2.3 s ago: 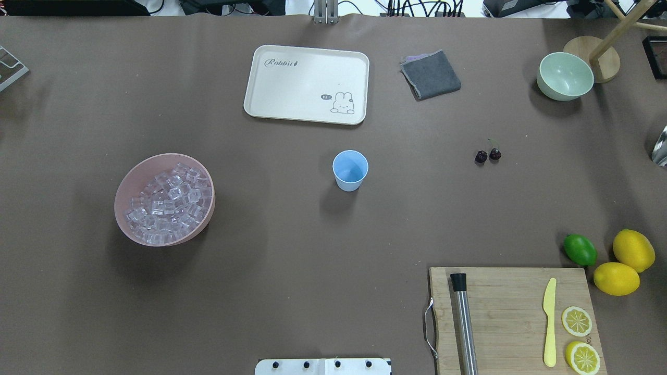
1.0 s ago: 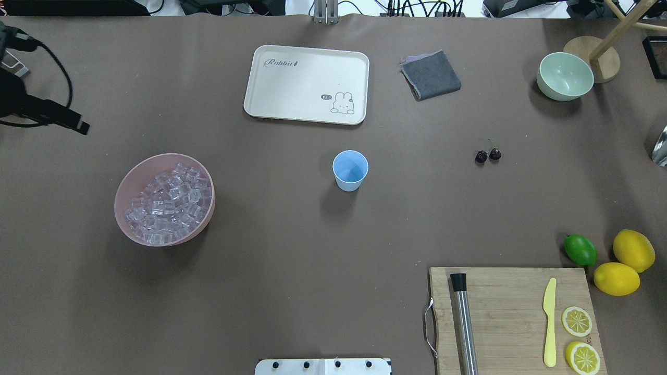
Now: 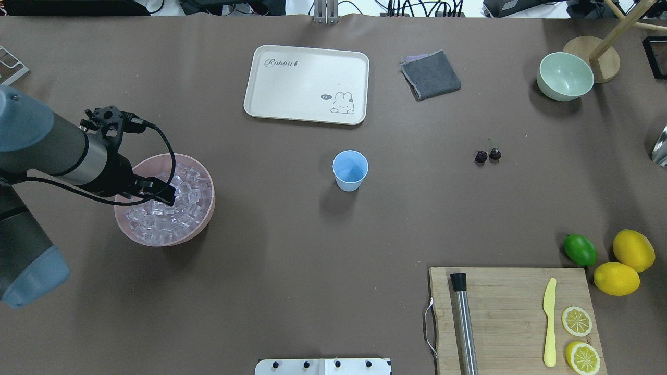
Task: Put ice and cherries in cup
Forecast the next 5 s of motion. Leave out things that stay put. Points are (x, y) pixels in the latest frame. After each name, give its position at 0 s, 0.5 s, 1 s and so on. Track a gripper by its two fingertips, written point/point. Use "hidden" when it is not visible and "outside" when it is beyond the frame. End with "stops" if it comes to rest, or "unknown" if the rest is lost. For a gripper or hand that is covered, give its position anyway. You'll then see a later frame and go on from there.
clear ice cube: (147, 221) (147, 221) (147, 221) (147, 221) (147, 221) (145, 220) (150, 212) (170, 189) hidden hidden hidden
robot's left gripper: (133, 192)/(171, 199) (138, 204)/(176, 211) (133, 207)/(170, 215) (133, 210)/(167, 216) (135, 211)/(164, 217) (136, 214)/(156, 218) (140, 212)/(150, 214) (185, 176)/(195, 177) (301, 160)/(311, 161) (346, 176)/(356, 178) (346, 171)/(356, 172)

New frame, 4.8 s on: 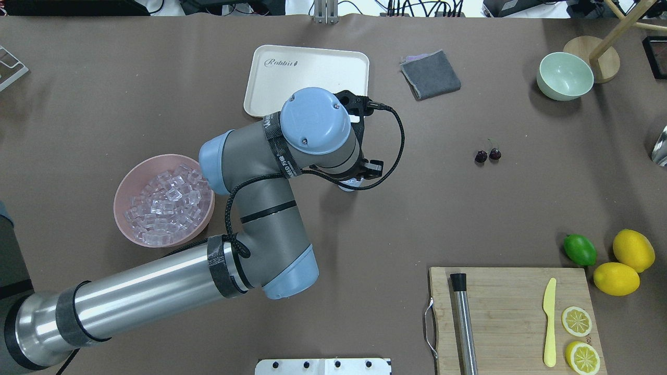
robot's left gripper: (348, 174)/(358, 175) (344, 166)/(354, 167) (348, 157)/(358, 159) (343, 151)/(359, 153) (265, 140)/(304, 144) (164, 165)/(204, 168) (144, 174)/(184, 178) (146, 174)/(185, 178) (150, 178)/(188, 182) (153, 183)/(187, 187) (157, 188)/(188, 191)

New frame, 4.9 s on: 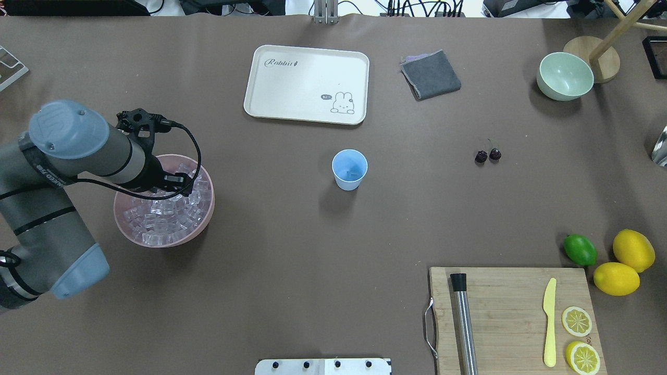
clear ice cube: (175, 195) (175, 195) (175, 195) hidden hidden hidden hidden hidden hidden hidden (345, 173)
robot's left gripper: (156, 187)/(189, 191) (166, 190)/(184, 192) (163, 194)/(186, 197) (169, 198)/(186, 200) (175, 192)/(184, 193) (217, 144)/(228, 146) (289, 132)/(300, 133) (332, 127)/(342, 128) (339, 148)/(348, 149) (340, 155)/(349, 156) (326, 148)/(357, 153)

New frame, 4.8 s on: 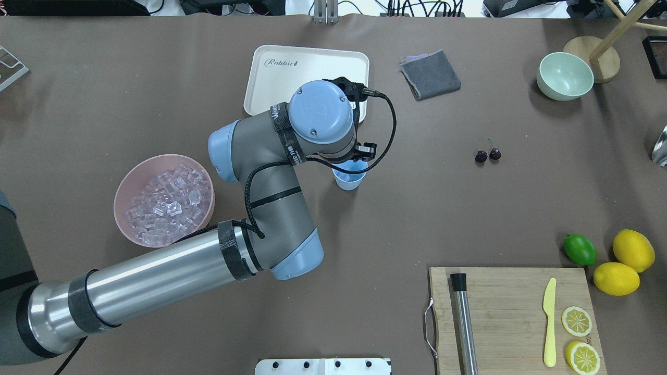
clear ice cube: (167, 209) (167, 209) (167, 209) (167, 209) (167, 209) (167, 209) hidden hidden hidden hidden (348, 149)
robot's left gripper: (335, 154)/(351, 156) (285, 141)/(325, 145) (186, 165)/(226, 168) (148, 182)/(189, 185) (142, 195)/(182, 197) (144, 202)/(184, 205) (151, 209)/(185, 212) (160, 209)/(181, 211) (176, 191)/(198, 193) (260, 140)/(283, 143) (318, 134)/(339, 139)

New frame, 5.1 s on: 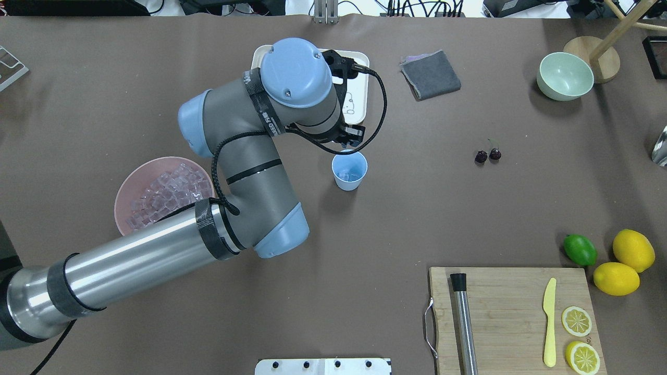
clear ice cube: (348, 149) (352, 168) stops
robot's left gripper: (320, 137)/(342, 142) (336, 156)/(356, 161) (338, 156)/(359, 162) (334, 153)/(367, 162) (317, 135)/(356, 144) (232, 112)/(270, 120) (183, 107)/(221, 114) (175, 106)/(214, 113) stops
robot's right gripper: outside outside outside outside outside (639, 105)/outside (525, 106)/(561, 104) (475, 123)/(509, 120) (469, 144)/(504, 139) (471, 153)/(505, 147) (471, 151)/(502, 146)

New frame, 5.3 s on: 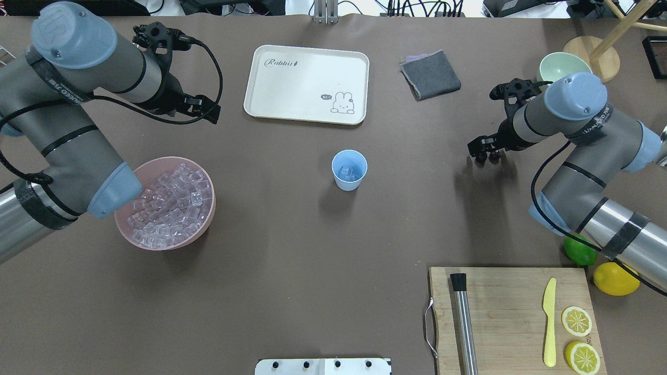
pair of dark cherries: (488, 155) (488, 155) (488, 155) (487, 154) hidden hidden (387, 137) (364, 145) (343, 154) (342, 162) (342, 168)
robot's right gripper: (473, 152)/(504, 147) (474, 155)/(505, 150) (475, 155)/(498, 151) (479, 152)/(490, 150) (476, 139)/(486, 137) (427, 122)/(439, 121) (375, 136)/(387, 137) (345, 147)/(357, 147) (337, 152)/(348, 152) (329, 159)/(354, 158) (323, 152)/(363, 152)

